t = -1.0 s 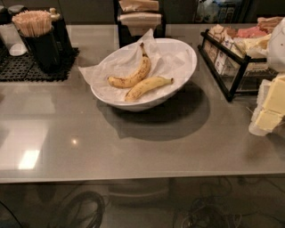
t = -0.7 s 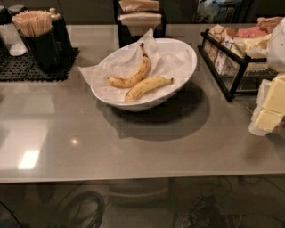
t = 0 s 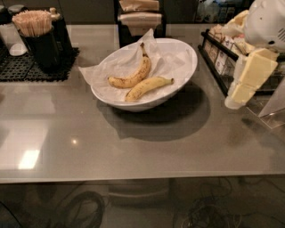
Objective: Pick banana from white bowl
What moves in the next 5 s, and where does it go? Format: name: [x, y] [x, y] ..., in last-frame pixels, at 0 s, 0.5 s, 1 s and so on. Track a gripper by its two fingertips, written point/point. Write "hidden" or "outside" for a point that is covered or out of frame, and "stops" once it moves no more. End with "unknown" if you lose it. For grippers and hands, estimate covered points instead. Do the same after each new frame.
robot gripper: [232, 105]/[224, 31] [198, 76]/[187, 10] [183, 67]/[171, 3] [166, 70]/[159, 13] [157, 69]/[152, 25] [147, 75]/[143, 40] [138, 85]/[132, 53] [129, 95]/[121, 65] [124, 100]/[114, 72] [134, 101]/[123, 74] [143, 102]/[131, 75]

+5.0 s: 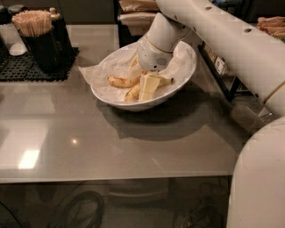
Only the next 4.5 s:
yellow banana: [147, 86] [147, 88] [146, 89] [146, 90] [145, 90] [152, 86] [157, 79] [154, 70] [151, 61] [149, 65]
robot gripper: [143, 102]/[131, 75] [141, 102]/[130, 80] [138, 102]/[129, 85] [135, 101]/[128, 88] [133, 100]/[129, 87] [138, 93]/[135, 80] [143, 85]/[139, 71] [146, 65]/[141, 53] [148, 45]/[142, 35] [150, 48]/[145, 37]

